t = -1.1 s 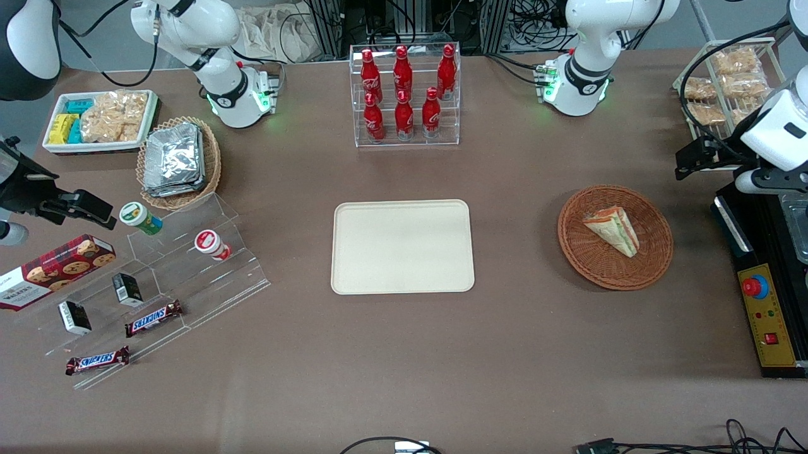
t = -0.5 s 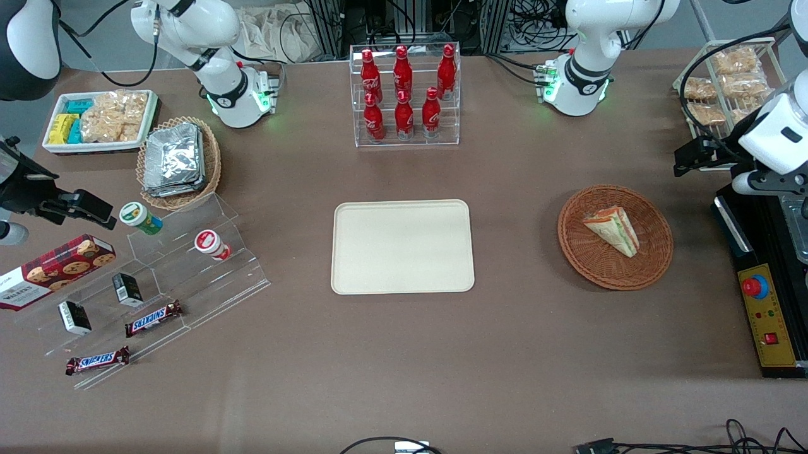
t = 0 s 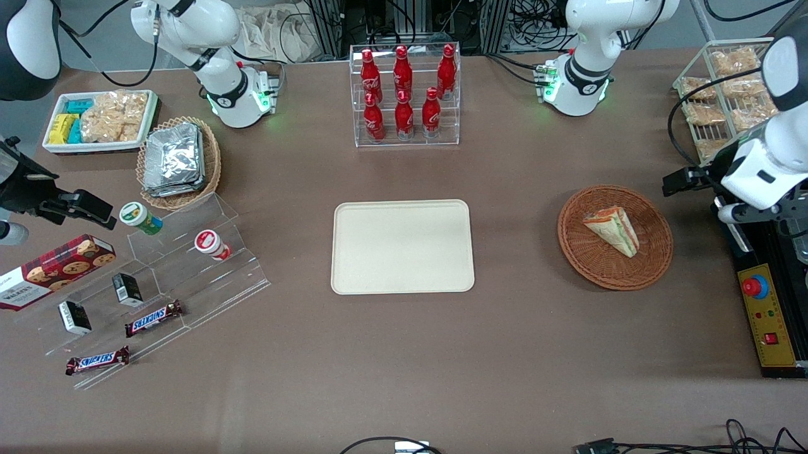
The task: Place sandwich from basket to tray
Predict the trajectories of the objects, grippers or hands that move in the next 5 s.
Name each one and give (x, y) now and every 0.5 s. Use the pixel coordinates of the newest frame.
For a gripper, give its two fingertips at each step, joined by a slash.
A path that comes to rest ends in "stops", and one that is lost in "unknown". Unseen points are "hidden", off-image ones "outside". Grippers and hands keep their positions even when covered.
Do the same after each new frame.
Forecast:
triangular sandwich: (614, 230) (614, 230) (614, 230) (614, 230) (614, 230) (614, 230) (619, 232) (625, 234) (603, 238) (564, 242) (518, 241)
gripper: (666, 192)/(712, 187) (649, 215)/(688, 203) (635, 226)/(665, 207) (617, 232)/(642, 212) (609, 232)/(632, 212) (600, 232)/(621, 213) (607, 227)/(614, 221) (614, 228)/(618, 225) (617, 229)/(623, 226) (561, 226)/(568, 225) (498, 218)/(505, 218)

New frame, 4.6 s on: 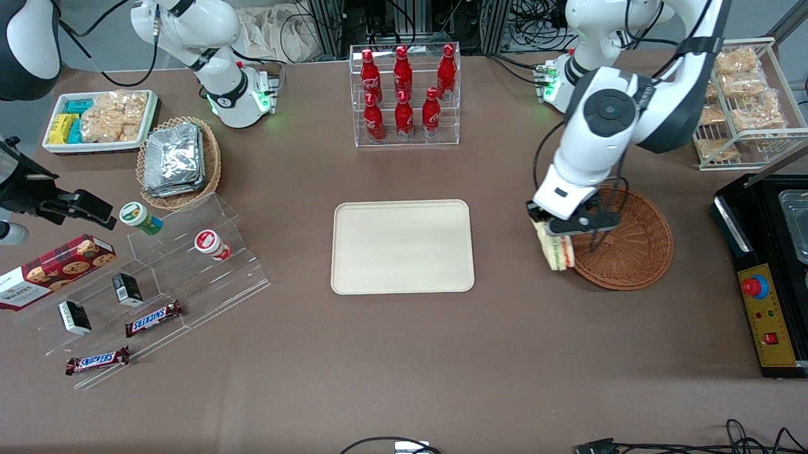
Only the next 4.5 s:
triangular sandwich: (555, 243) (508, 240) (460, 237) (450, 233) stops
gripper: (546, 224)/(554, 223) (487, 217)/(494, 217) (456, 217)/(463, 217) (444, 220)/(450, 221) (444, 222)/(450, 222) (438, 222)/(454, 223) (424, 230)/(457, 230) (450, 252)/(486, 243) (513, 271)/(551, 253) (552, 257)/(594, 243)

